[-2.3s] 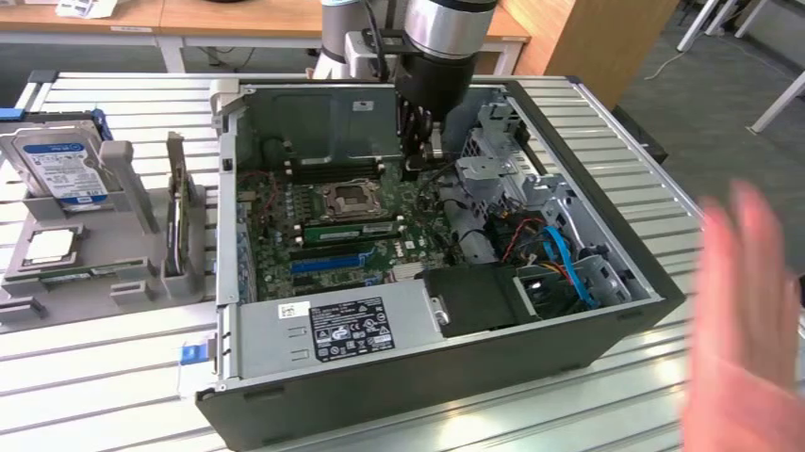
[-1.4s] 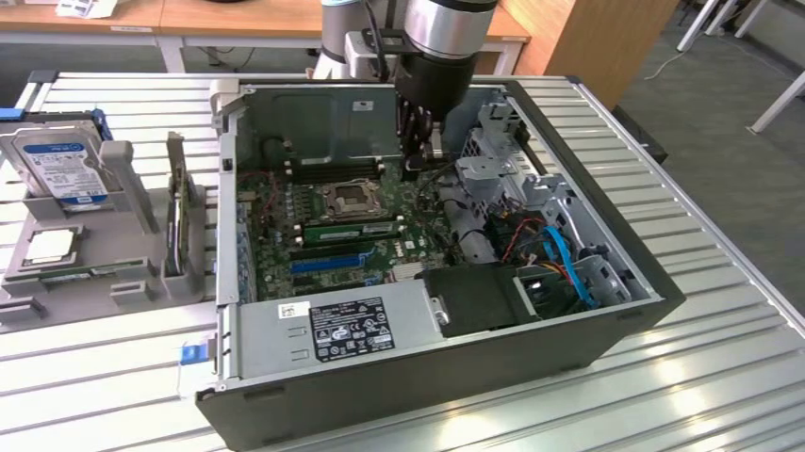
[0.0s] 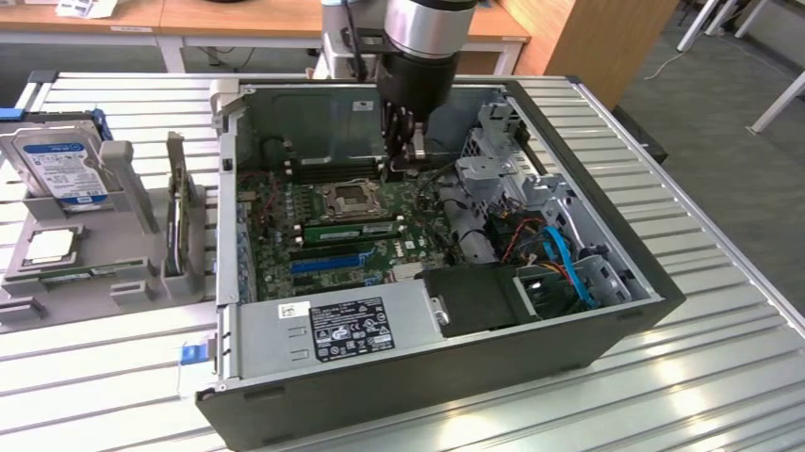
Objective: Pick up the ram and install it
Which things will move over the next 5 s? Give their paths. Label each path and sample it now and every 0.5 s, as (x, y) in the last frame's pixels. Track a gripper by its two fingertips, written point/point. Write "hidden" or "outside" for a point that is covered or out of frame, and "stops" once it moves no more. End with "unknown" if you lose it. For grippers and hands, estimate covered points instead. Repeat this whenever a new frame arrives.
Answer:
robot gripper: (394, 180)/(394, 175) (387, 180)/(387, 175) (380, 181)/(380, 176) (373, 182)/(373, 177) (366, 183)/(366, 178) (360, 184)/(360, 179) (353, 184)/(353, 179) (346, 185)/(346, 180) (340, 186)/(340, 181) stops

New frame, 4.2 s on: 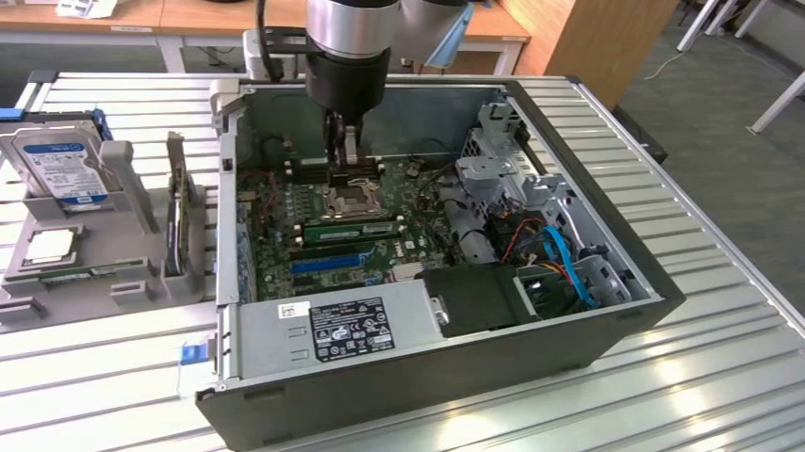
robot gripper: (337, 186)/(337, 181) (337, 188)/(337, 183) (337, 189)/(337, 184) (337, 192)/(337, 187) (337, 195)/(337, 190) (337, 198)/(337, 193) (337, 201)/(337, 196) (337, 204)/(337, 199) stops

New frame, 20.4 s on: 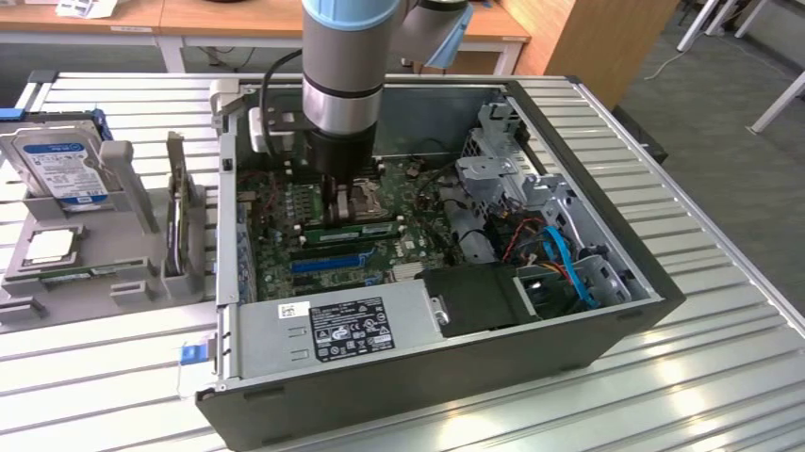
robot gripper: (332, 229)/(332, 223) (332, 225)/(332, 220) (333, 221)/(333, 216) (333, 217)/(333, 212) (333, 213)/(333, 208) (333, 209)/(333, 204) (333, 203)/(333, 198) (333, 198)/(333, 193) (333, 192)/(333, 187) (333, 187)/(333, 182) (333, 182)/(333, 177)

